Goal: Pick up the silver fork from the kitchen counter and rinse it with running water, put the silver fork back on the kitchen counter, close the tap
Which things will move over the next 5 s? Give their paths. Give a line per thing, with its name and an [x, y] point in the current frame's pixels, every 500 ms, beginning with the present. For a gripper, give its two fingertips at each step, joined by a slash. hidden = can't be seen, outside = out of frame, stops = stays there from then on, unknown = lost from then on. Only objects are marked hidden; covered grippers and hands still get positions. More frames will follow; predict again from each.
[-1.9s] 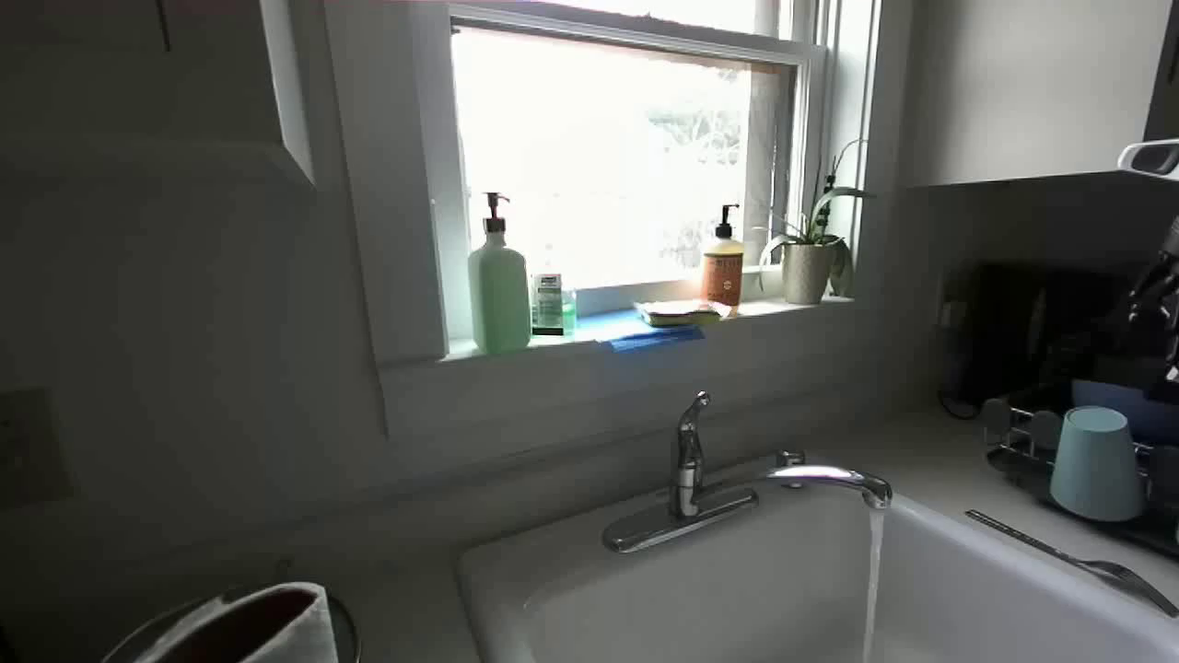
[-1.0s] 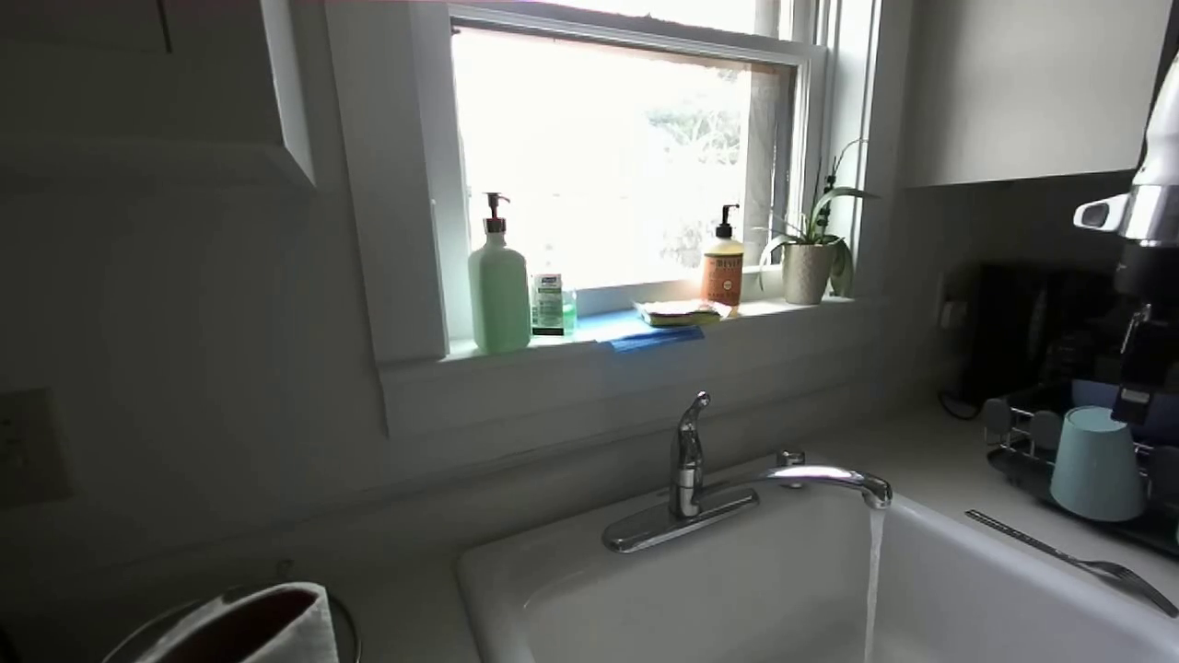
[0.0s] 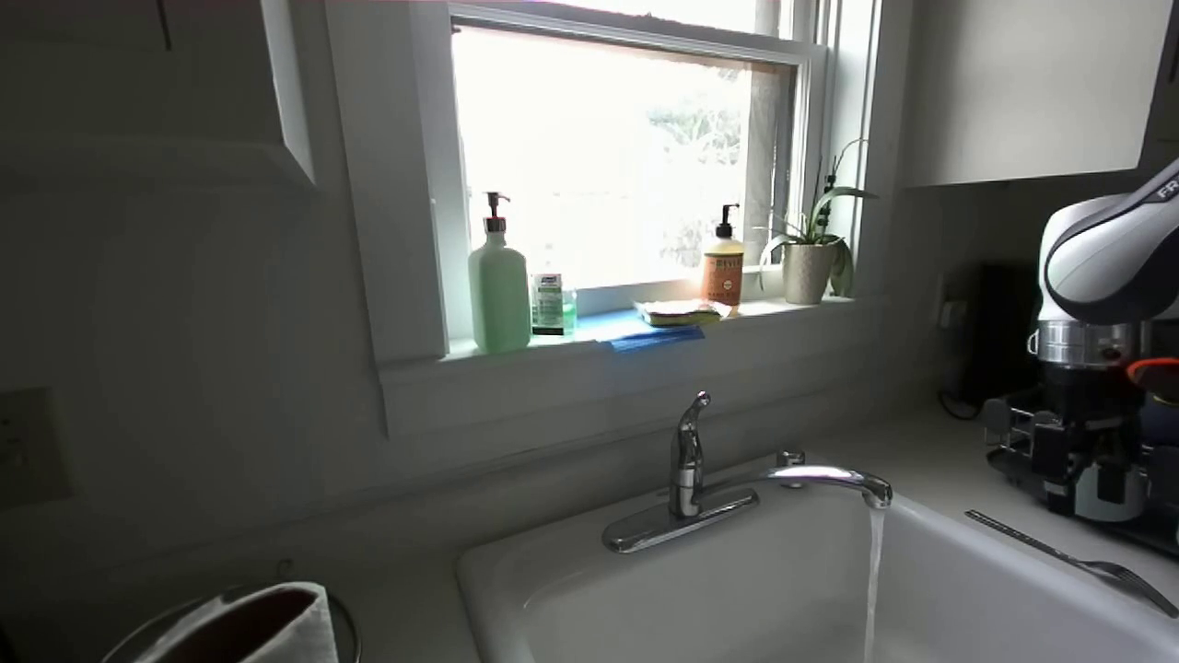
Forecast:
silver fork: [1074, 562] [1074, 562] [1074, 562] [1074, 562] [1074, 562] [1074, 562] [1072, 559] [1060, 540] [1047, 522] [1028, 502] [984, 480]
gripper: [1112, 500]/[1066, 514] [1099, 513]/[1055, 529] [1093, 536]/[1063, 548] [1074, 529]/[1036, 545] [1056, 537]/[1038, 545] [1064, 538]/[1031, 553] [1050, 544]/[1038, 549] [1048, 544]/[1042, 547] [1036, 526]/[1030, 528] [1009, 484]/[1003, 486] [960, 448]/[953, 449]

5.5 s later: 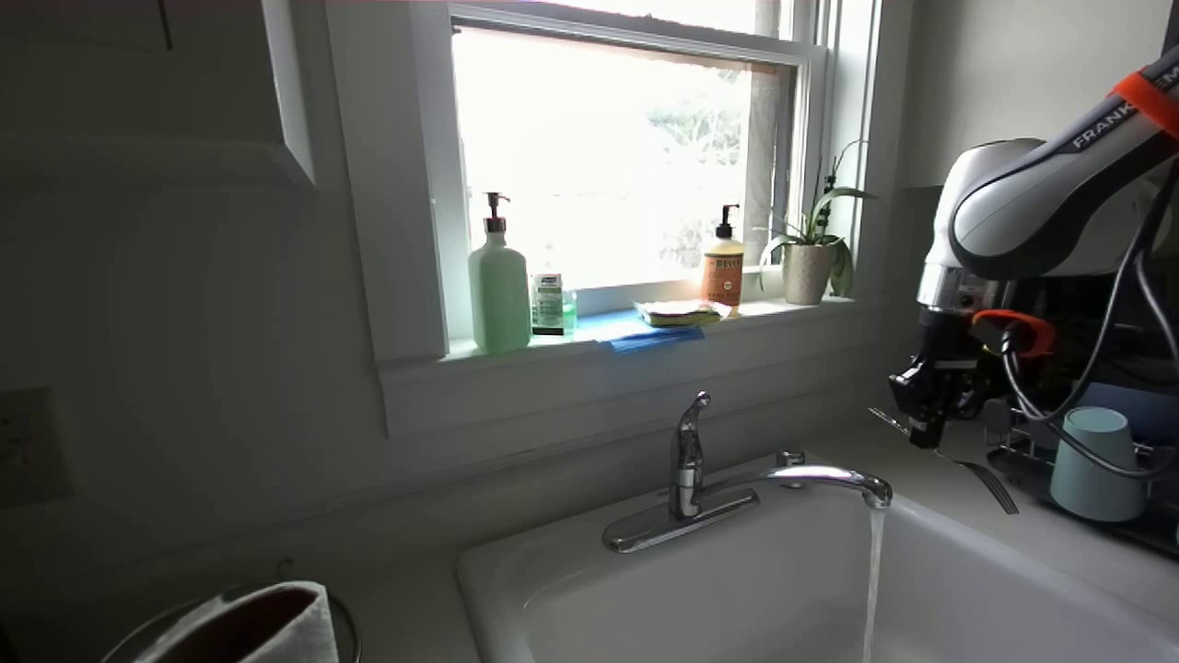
silver fork: [943, 459] [934, 467] [903, 490] [875, 504] [855, 505] [845, 518] [846, 530] [849, 534] [858, 536] [874, 538] [877, 529]
gripper: [929, 445]/[921, 446] [927, 449]/[919, 450] [885, 476]/[877, 477] [864, 490]/[854, 488] [850, 487]/[840, 485] [833, 503]/[823, 501] [845, 504]/[835, 502] [849, 508]/[839, 507] [842, 514]/[831, 513] [862, 514]/[851, 513] [863, 499]/[853, 498]

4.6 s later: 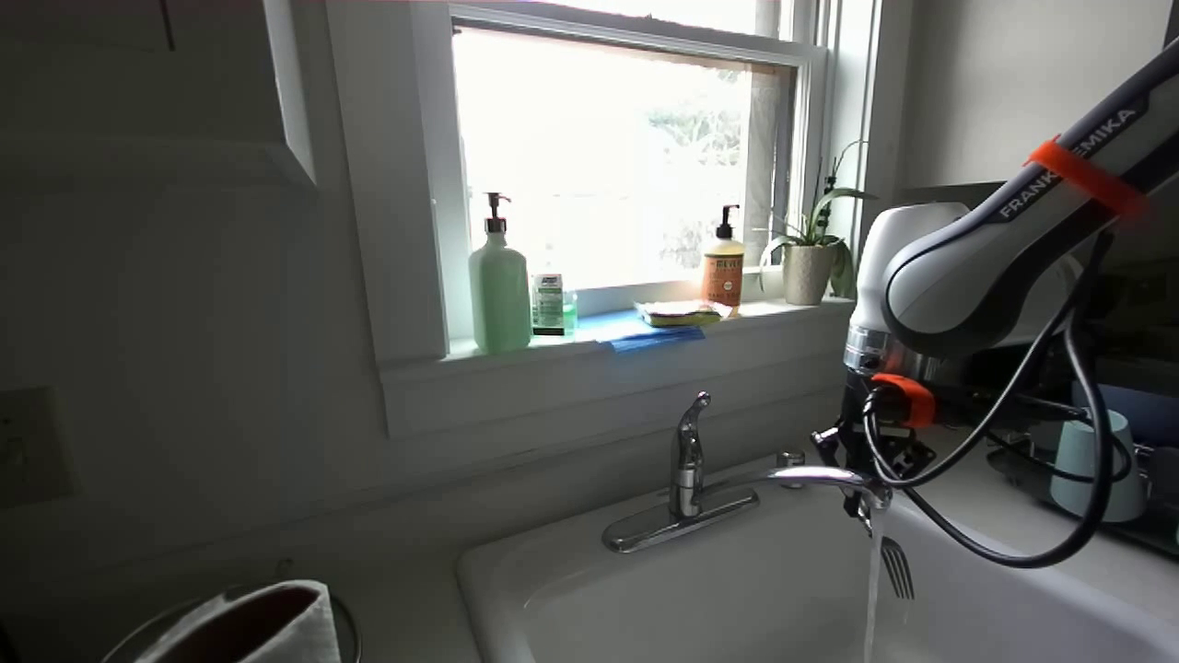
silver fork: [877, 538] [877, 527] [877, 516] [878, 524] [868, 510] [870, 502] [872, 495] [894, 471] [924, 459] [949, 464] [984, 480]
gripper: [863, 514]/[853, 513] [865, 494]/[855, 493] [869, 493]/[858, 491] [865, 500]/[855, 499] [854, 487]/[844, 486] [851, 479]/[841, 477] [853, 479]/[842, 478] [877, 448]/[868, 448] [926, 445]/[919, 447] [932, 448]/[925, 449] [966, 466]/[960, 468]

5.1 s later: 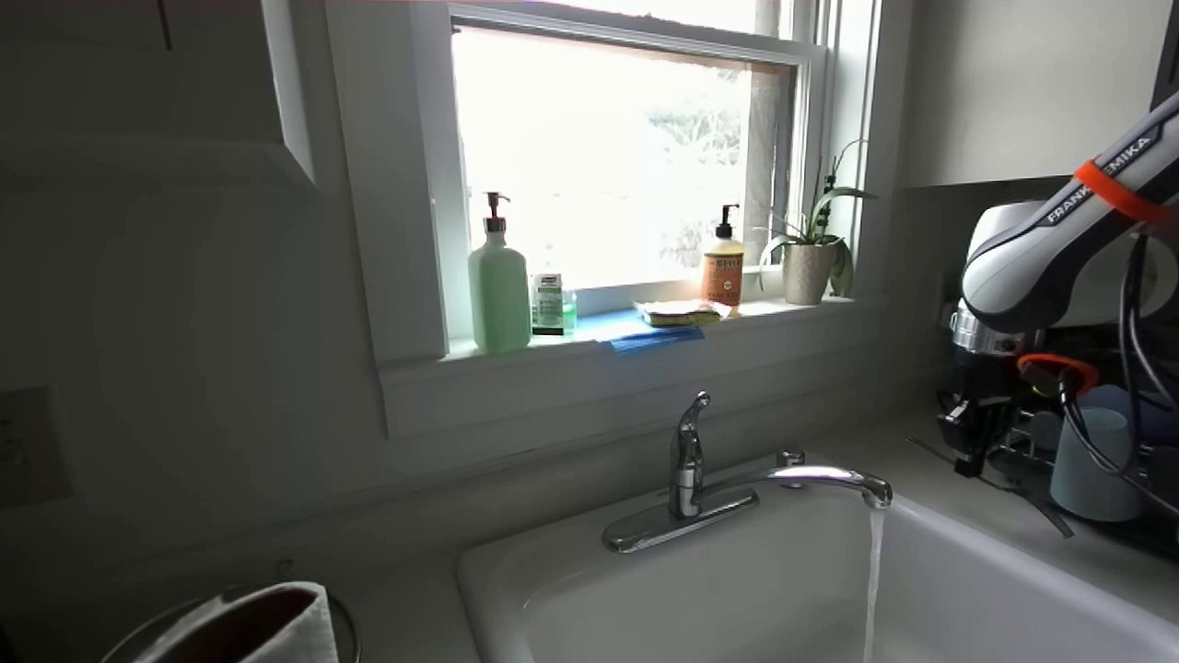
silver fork: [995, 486] [991, 505] [986, 513] [981, 520] stops
gripper: [972, 472]/[966, 474] [972, 492]/[967, 495] [963, 500]/[955, 504] [961, 477]/[936, 490] [943, 427]/[914, 448] [874, 385]/[843, 402] [780, 352]/[746, 368] [724, 378]/[706, 386] [698, 390]/[696, 391] [690, 394]/[688, 395] [708, 417]/[706, 418]

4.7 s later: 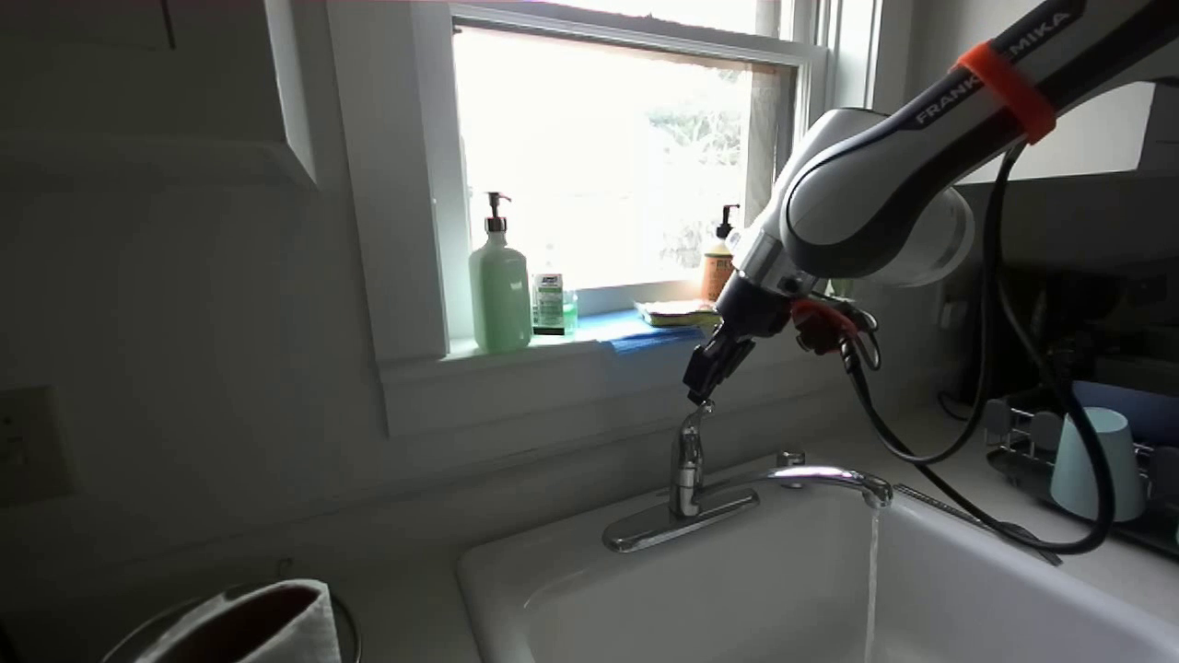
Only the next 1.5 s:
gripper: [695, 403]/[693, 404] [714, 421]/[712, 423] [740, 414]/[729, 421] [853, 408]/[828, 419]

